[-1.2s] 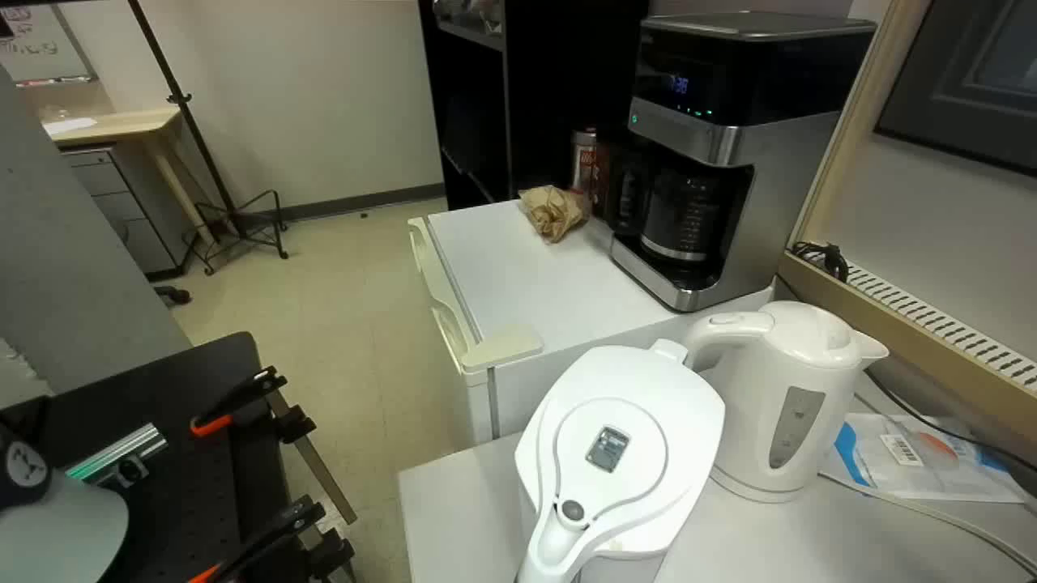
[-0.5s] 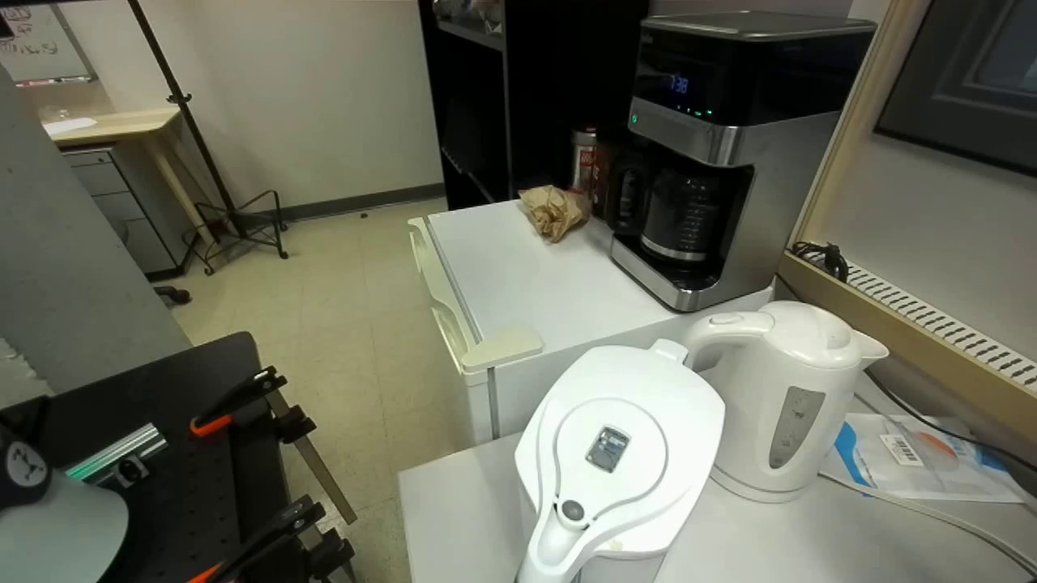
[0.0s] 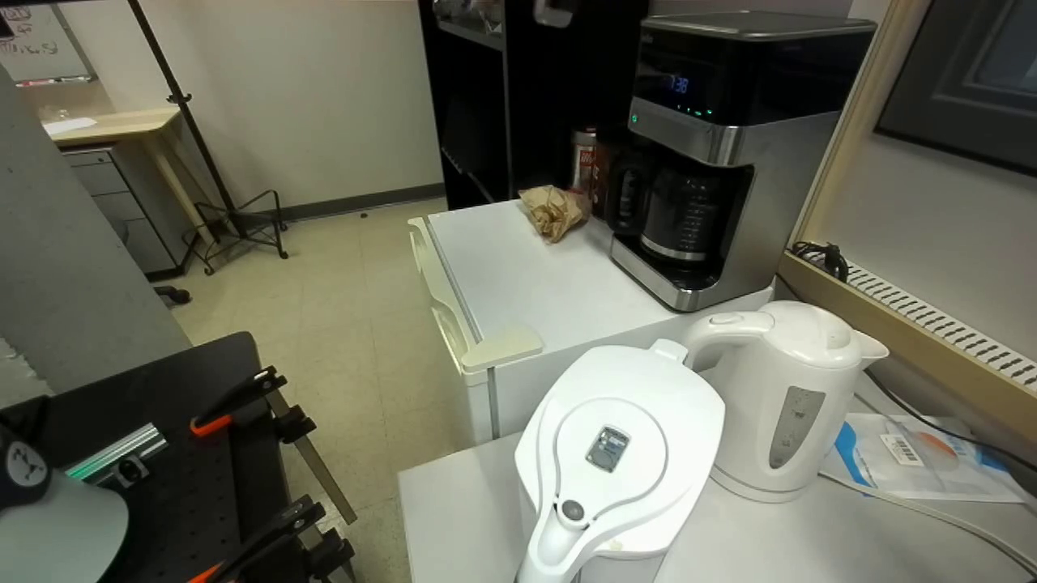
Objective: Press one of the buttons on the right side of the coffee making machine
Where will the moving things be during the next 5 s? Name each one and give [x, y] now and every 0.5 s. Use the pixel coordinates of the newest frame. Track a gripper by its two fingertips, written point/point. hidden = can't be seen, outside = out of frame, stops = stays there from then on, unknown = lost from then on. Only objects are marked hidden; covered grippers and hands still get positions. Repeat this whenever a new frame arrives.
black two-finger robot gripper: [449, 10]/[549, 23] [485, 84]/[571, 99] [549, 130]/[585, 136] [610, 155]/[620, 154] [651, 155]/[660, 151] [669, 148]/[677, 143] [675, 141]/[683, 136] [682, 141]/[690, 136] [688, 141]/[696, 136] [682, 142]/[690, 137] [661, 144]/[669, 138]

